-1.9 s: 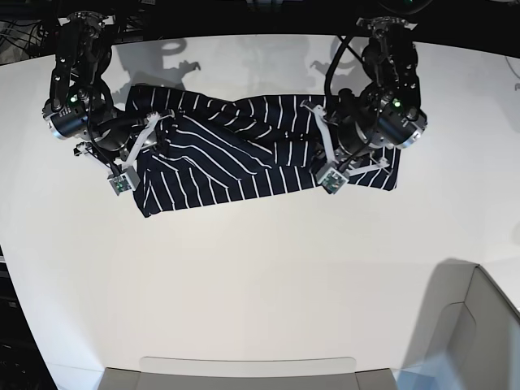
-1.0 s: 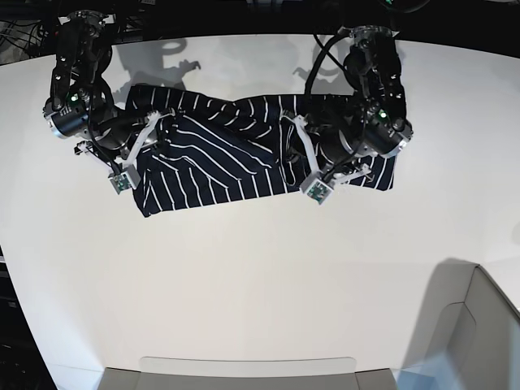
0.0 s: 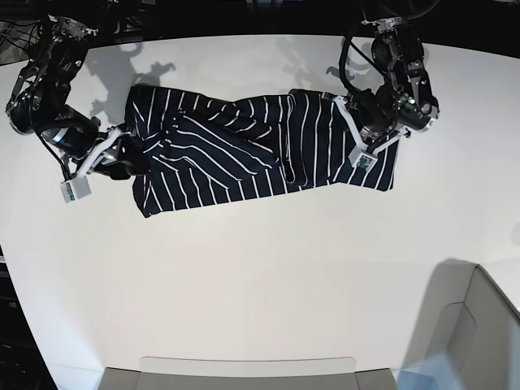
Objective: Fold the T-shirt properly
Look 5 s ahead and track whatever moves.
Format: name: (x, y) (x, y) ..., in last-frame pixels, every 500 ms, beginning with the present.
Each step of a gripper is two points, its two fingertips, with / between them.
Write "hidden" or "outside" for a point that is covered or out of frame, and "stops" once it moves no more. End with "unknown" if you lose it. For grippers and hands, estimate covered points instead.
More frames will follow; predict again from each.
navy T-shirt with white stripes: (250, 149) (250, 149) (253, 150) (262, 155) (244, 171) (232, 188) (270, 184) (278, 185) (292, 183) (298, 181) (302, 178)
left gripper: (147, 171)/(149, 161) (154, 160)/(156, 150) (170, 154)/(171, 147) (194, 167)/(195, 160) (177, 191)/(179, 185) (160, 224)/(164, 219) (219, 236)/(225, 233) (255, 234)/(261, 233) (310, 221)/(316, 219) (343, 202)/(348, 196) (365, 194)/(368, 185)
right gripper: (353, 126)/(352, 119) (353, 125)/(352, 118) (354, 124)/(352, 117) (356, 125)/(354, 118) (367, 131)/(364, 124) (389, 137)/(383, 132) (393, 138)/(388, 133) (378, 146)/(373, 141) (362, 149)/(358, 143) (373, 144)/(368, 139) (392, 138)/(387, 133)

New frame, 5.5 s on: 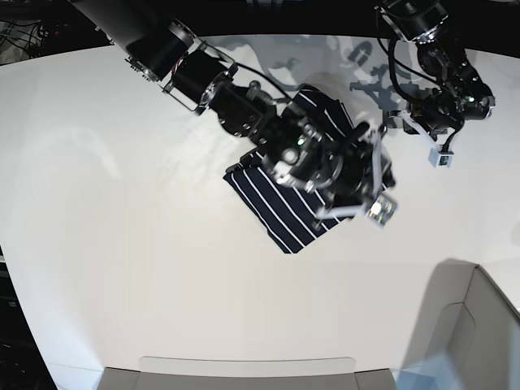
navy T-shirt with white stripes: (307, 175) (307, 175) (318, 187) (333, 203) (334, 204) (343, 211) (362, 227) (362, 227) (362, 227) (374, 222) (397, 206)
left gripper: (386, 186)/(389, 175) (284, 209)/(288, 199) (251, 188)/(253, 165) (262, 145)/(262, 109) (187, 171)/(191, 155) (142, 183)/(148, 179) (141, 175)/(147, 170) (133, 160)/(139, 156) (135, 160)/(141, 156) (134, 160)/(140, 156) (139, 169)/(146, 164)
right gripper: (410, 132)/(405, 128) (359, 136)/(354, 130) (362, 158)/(357, 150) (392, 182)/(386, 173) (339, 167)/(333, 159) (331, 171)/(325, 164) (390, 205)/(385, 197) (352, 234)/(345, 230) (366, 252)/(360, 249) (379, 241)/(373, 239) (402, 218)/(396, 216)

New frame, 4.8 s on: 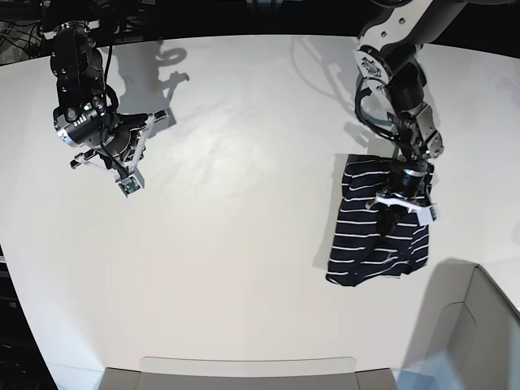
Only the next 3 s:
navy T-shirt with white stripes: (381, 219) (420, 186) (426, 173) stops
left gripper: (134, 160)/(140, 156) (147, 181)/(154, 177) (159, 176)/(167, 172) (158, 135)/(167, 131) (165, 46)/(171, 42) outside outside
right gripper: (387, 234)/(380, 232) (425, 193)/(419, 191) (459, 180)/(453, 179) (443, 102)/(436, 102) outside outside outside

